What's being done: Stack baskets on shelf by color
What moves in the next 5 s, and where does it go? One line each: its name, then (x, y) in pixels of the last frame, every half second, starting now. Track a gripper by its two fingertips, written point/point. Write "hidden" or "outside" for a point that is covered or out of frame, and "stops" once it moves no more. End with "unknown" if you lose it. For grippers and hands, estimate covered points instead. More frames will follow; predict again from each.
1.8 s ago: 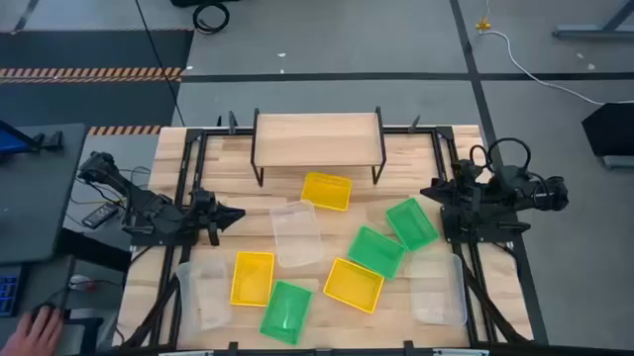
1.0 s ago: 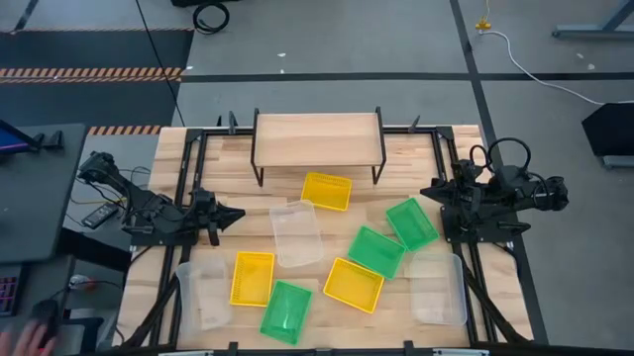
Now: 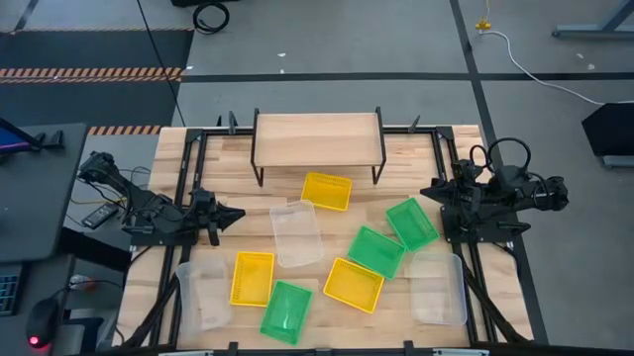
robot's left gripper: (246, 212)/(246, 214) (246, 210)/(246, 211) (245, 209)/(245, 210) (225, 178)/(225, 179) (215, 134)/(215, 136) (290, 169)/(290, 171) (322, 185)/(322, 187) (319, 180)/(320, 183) (290, 203)/(297, 213) (297, 240)/(301, 256) (298, 255)/(302, 270)
robot's right gripper: (420, 191)/(419, 191) (420, 191)/(419, 191) (420, 191)/(419, 190) (422, 179)/(421, 178) (435, 133)/(434, 132) (400, 116)/(400, 114) (398, 116)/(398, 115) (374, 124)/(374, 123) (382, 179)/(386, 174) (399, 193)/(404, 185) (411, 200)/(414, 190)

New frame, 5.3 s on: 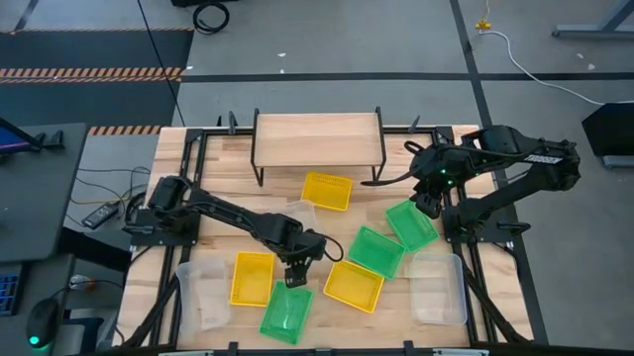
clear plastic basket: (296, 233) (295, 227) (302, 206) (314, 172) (320, 131) stops
robot's left gripper: (298, 256)/(300, 271) (299, 258)/(299, 259) (310, 242)/(310, 243) (313, 206)/(313, 206) (314, 161)/(314, 161) (313, 159)/(313, 159) stops

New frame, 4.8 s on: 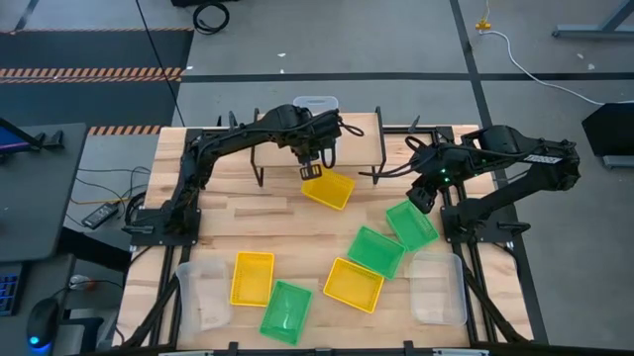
robot's left gripper: (310, 152)/(311, 155) (312, 157)/(313, 160) (311, 157)/(311, 159) (311, 158)/(311, 159) (311, 158)/(311, 159) (311, 157)/(311, 160) (309, 149)/(309, 157) (318, 161)/(322, 176) (335, 196)/(343, 206) (345, 202)/(354, 210) (343, 207)/(351, 214)
robot's right gripper: (407, 194)/(412, 186) (407, 194)/(412, 186) (407, 194)/(412, 186) (407, 194)/(412, 186) (407, 194)/(412, 186) (407, 194)/(412, 185) (407, 194)/(412, 185) (407, 194)/(412, 185) (410, 199)/(414, 191) (427, 203)/(431, 195) (436, 200)/(439, 192)

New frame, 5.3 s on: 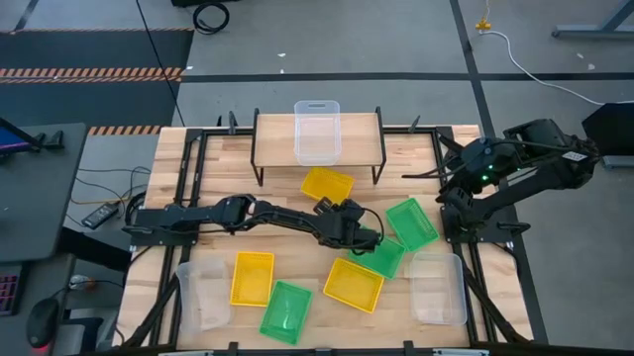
yellow plastic basket: (327, 186) (329, 184) (329, 183) (332, 183) (336, 186) (332, 196) (318, 201) (312, 194) (305, 181) (289, 145) (272, 109)
robot's left gripper: (340, 207)/(349, 214) (343, 198)/(352, 205) (347, 189)/(356, 195) (346, 195)/(354, 201) (347, 207)/(348, 208) (337, 218)/(338, 218) (314, 227)/(315, 228) (301, 223)/(301, 224) (284, 200)/(284, 201) (277, 153)/(277, 154) (253, 134)/(254, 135)
robot's right gripper: (436, 201)/(439, 193) (437, 204)/(440, 196) (437, 204)/(440, 196) (439, 208)/(442, 200) (439, 208)/(442, 200) (437, 202)/(439, 194) (436, 197)/(438, 188) (435, 196)/(437, 187) (434, 193)/(437, 184) (433, 191)/(436, 183) (432, 186)/(436, 177)

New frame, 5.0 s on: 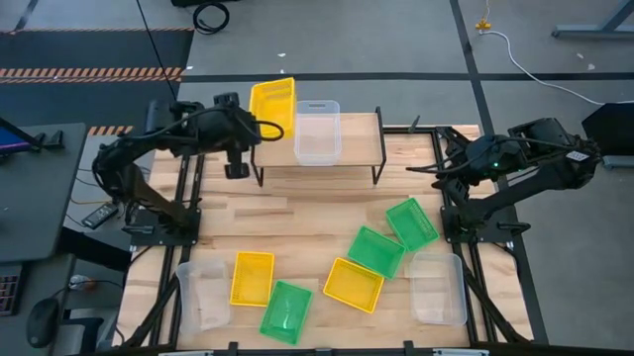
yellow plastic basket: (272, 109) (267, 122) (266, 129) (273, 125) (274, 129) stops
green plastic basket: (412, 223) (412, 223) (412, 223) (412, 223) (412, 223) (412, 223) (412, 223) (412, 223) (412, 224) (412, 224) (426, 215)
robot's left gripper: (253, 134)/(254, 135) (248, 148)/(247, 149) (252, 140)/(252, 141) (256, 139)/(256, 140) (258, 142)/(258, 144) (257, 142)/(257, 147) (249, 138)/(250, 143) (253, 119)/(256, 124) (261, 140)/(263, 145) (262, 149)/(264, 153) (263, 155)/(264, 158)
robot's right gripper: (432, 186)/(436, 177) (431, 184)/(436, 177) (431, 184)/(436, 177) (431, 184)/(436, 177) (430, 184)/(436, 177) (430, 184)/(436, 177) (426, 206)/(429, 197) (425, 228)/(427, 218) (399, 234)/(404, 226) (386, 231)/(393, 224) (401, 207)/(407, 200)

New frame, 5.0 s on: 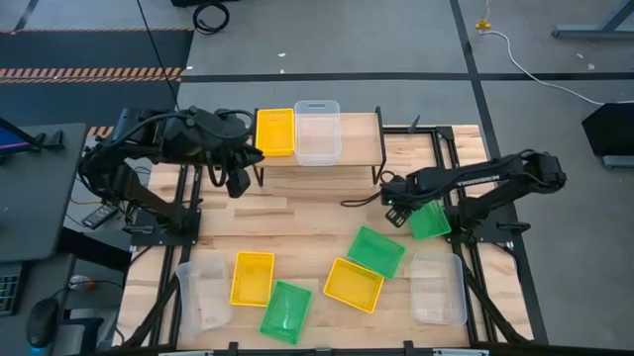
green plastic basket: (426, 215) (425, 215) (424, 215) (426, 216) (430, 218) (410, 188) (391, 159) (371, 130) (364, 130) (363, 133) (363, 135)
robot's right gripper: (401, 207)/(407, 200) (418, 218)/(421, 209) (437, 240)/(435, 229) (431, 250)/(430, 235) (430, 241)/(430, 240) (416, 209)/(416, 208) (393, 161)/(393, 160) (374, 153)/(374, 152) (367, 152)/(367, 150) (365, 151)/(366, 148) (360, 155)/(362, 147)

